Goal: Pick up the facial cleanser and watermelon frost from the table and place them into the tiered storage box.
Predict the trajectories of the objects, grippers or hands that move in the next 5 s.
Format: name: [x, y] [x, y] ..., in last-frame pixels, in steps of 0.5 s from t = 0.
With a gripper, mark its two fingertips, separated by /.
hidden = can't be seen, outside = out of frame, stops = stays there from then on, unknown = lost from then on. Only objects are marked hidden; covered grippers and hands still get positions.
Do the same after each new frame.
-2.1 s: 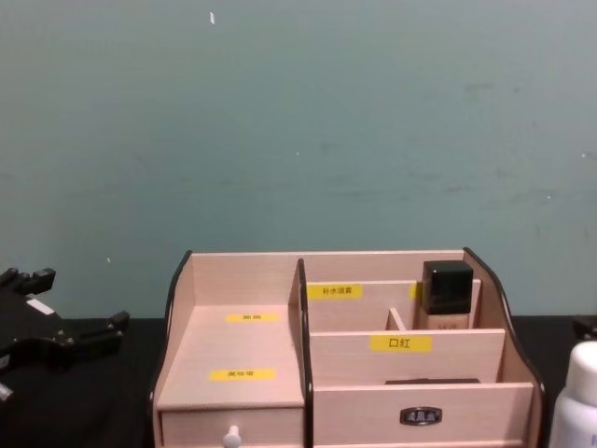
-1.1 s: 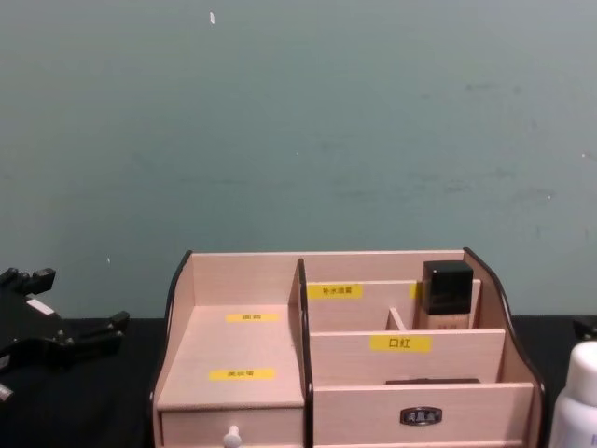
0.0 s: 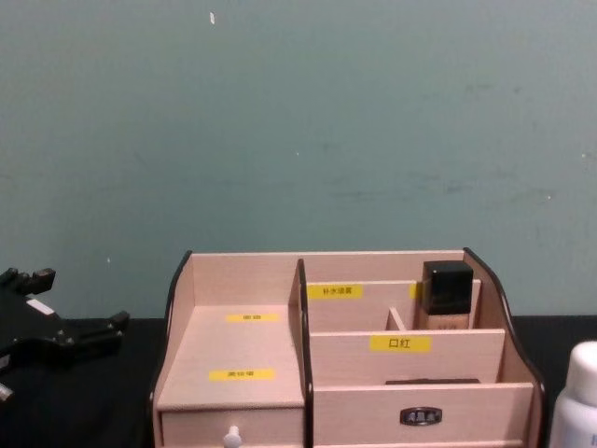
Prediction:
white spray bottle: [577, 411] [577, 411] [577, 411] [577, 411] [577, 411] [577, 411] [577, 411] [582, 408] [581, 400] [555, 346] [458, 228]
robot's right gripper: outside outside outside outside outside outside [556, 446]/outside [567, 435]/outside [570, 430]/outside [550, 326]/[588, 299] [423, 204]/[462, 181]

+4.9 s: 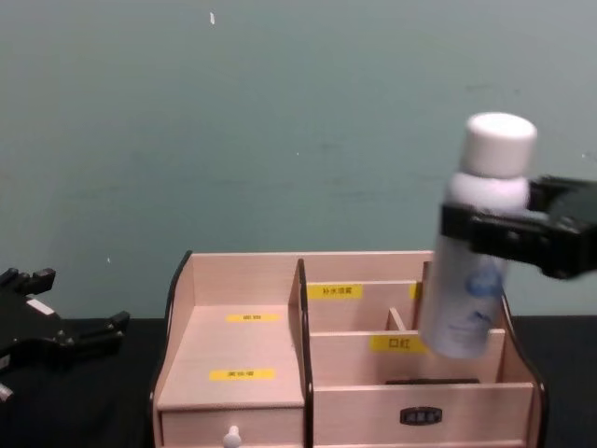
white spray bottle: [478, 235] [393, 209] [373, 220] [369, 245] [365, 269] [362, 287] [356, 299] stops
robot's right gripper: [447, 216]/[486, 192] [361, 194]/[399, 173] [350, 203]/[388, 184] [342, 222]/[378, 204] [340, 254]/[375, 236] [340, 268]/[375, 249] [331, 268]/[388, 239] [358, 241]/[423, 206] [419, 398]/[492, 342] outside/[521, 434] outside

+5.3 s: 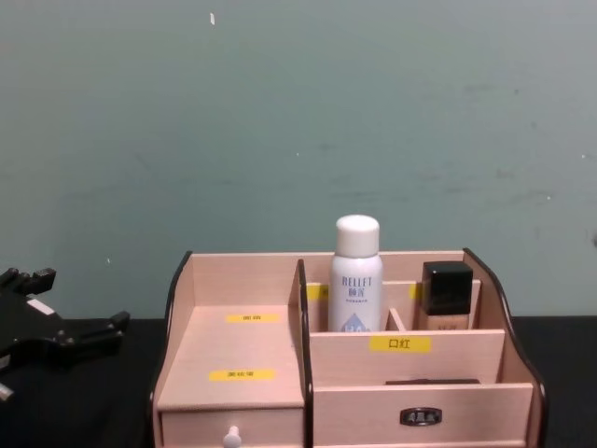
clear jar with blue lid: hidden hidden hidden hidden hidden hidden hidden [258, 319] [253, 316] [251, 322] [250, 328]
robot's right gripper: outside outside outside outside outside outside/[440, 433] [272, 343]/[328, 309] [235, 306]/[289, 279] [229, 304]/[281, 277] [231, 304]/[283, 277] [220, 310]/[293, 272]

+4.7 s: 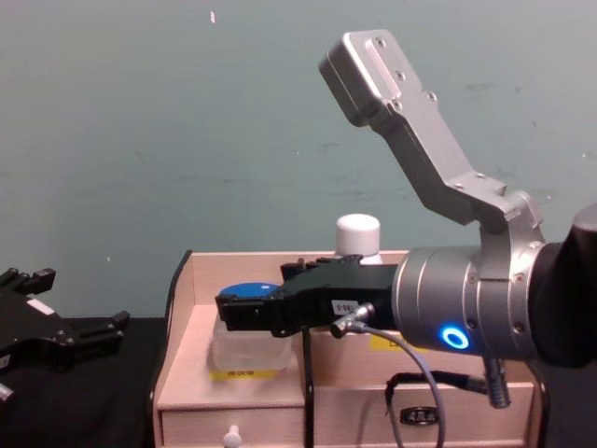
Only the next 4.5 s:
robot's right gripper: [227, 306]/[287, 275] [220, 300]/[294, 262] [273, 217]/[351, 178] [352, 190]/[432, 147] [360, 205]/[440, 164] [383, 201]/[464, 164] [413, 203]/[495, 168] [438, 211]/[520, 176] [514, 222]/outside [573, 260]/outside

